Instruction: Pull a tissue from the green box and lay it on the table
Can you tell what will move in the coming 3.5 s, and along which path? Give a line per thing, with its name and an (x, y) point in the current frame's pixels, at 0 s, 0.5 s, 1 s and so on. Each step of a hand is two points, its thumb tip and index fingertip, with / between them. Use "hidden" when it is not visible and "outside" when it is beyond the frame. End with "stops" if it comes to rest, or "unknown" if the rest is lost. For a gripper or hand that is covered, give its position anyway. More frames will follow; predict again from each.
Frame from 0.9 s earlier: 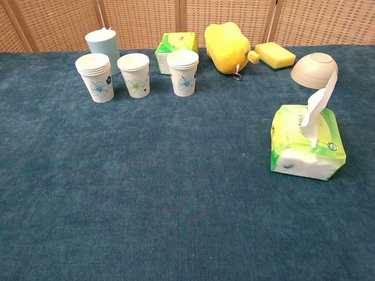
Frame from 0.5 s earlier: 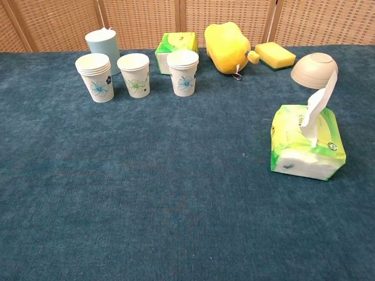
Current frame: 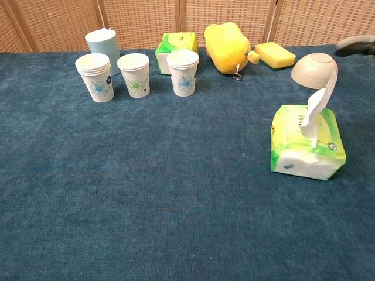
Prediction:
white tissue: (315, 112) (318, 109) (330, 80) (283, 48) (200, 77) (171, 136) (174, 167) (174, 167)
five-fingered robot hand: (374, 123)/(335, 53) (337, 123)/(295, 67) (346, 37)/(319, 32) outside (147, 66)/(137, 73) (169, 85)/(133, 44) (233, 99)/(193, 10) (297, 91)/(288, 0)

